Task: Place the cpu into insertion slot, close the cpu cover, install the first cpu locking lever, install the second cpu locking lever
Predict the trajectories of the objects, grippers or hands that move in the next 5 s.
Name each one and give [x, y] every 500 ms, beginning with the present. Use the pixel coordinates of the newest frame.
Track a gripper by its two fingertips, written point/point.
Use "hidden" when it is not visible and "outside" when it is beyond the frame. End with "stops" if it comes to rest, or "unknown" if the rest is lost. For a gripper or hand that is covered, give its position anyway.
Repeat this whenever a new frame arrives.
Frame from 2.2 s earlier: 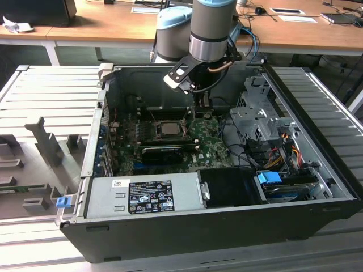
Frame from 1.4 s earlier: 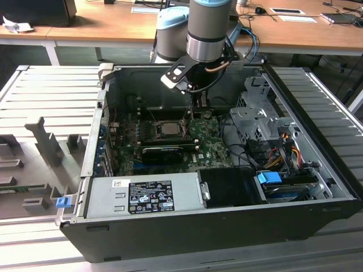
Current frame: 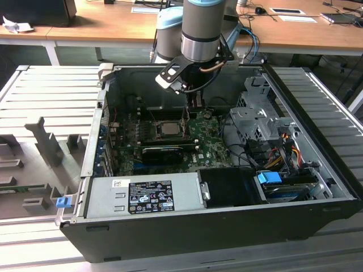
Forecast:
metal CPU socket cover: [185, 121] [184, 121] [179, 124] [171, 130] stops
gripper: [195, 123]/[195, 123] [194, 123]/[194, 123] [193, 123]/[193, 123] [192, 123]/[192, 123] [192, 123]/[192, 123] [191, 123]/[191, 123] [191, 123]/[191, 123] [190, 123]/[190, 123] stops

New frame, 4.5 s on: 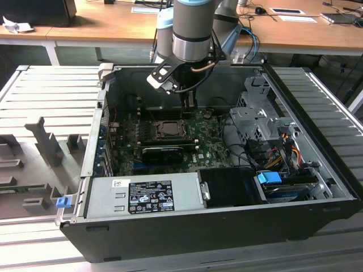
gripper: [188, 123]/[188, 123] [187, 124]/[187, 123] [187, 124]/[187, 123] [186, 124]/[186, 123] [185, 124]/[185, 123] [184, 124]/[184, 124] [184, 124]/[184, 124] [183, 124]/[183, 124] [183, 124]/[183, 124] [182, 124]/[182, 124] [179, 124]/[179, 124]

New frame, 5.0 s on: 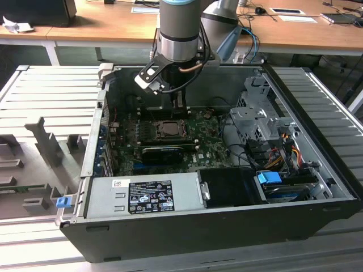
gripper: [179, 124]/[179, 124] [175, 125]/[175, 125] [173, 125]/[173, 125] [173, 125]/[173, 125] [173, 125]/[173, 125] [173, 124]/[173, 124] [173, 124]/[173, 124] [173, 121]/[173, 121] stops

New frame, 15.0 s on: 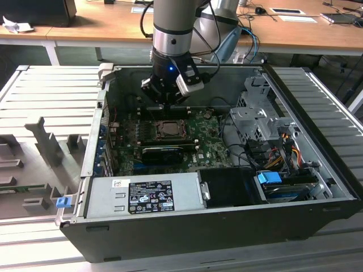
gripper: [169, 121]/[168, 121] [168, 121]/[168, 121] [169, 120]/[169, 120] [168, 120]/[168, 120] [161, 121]/[161, 121] [154, 121]/[154, 121] [149, 119]/[149, 119] [145, 119]/[145, 119] [142, 119]/[142, 119] stops

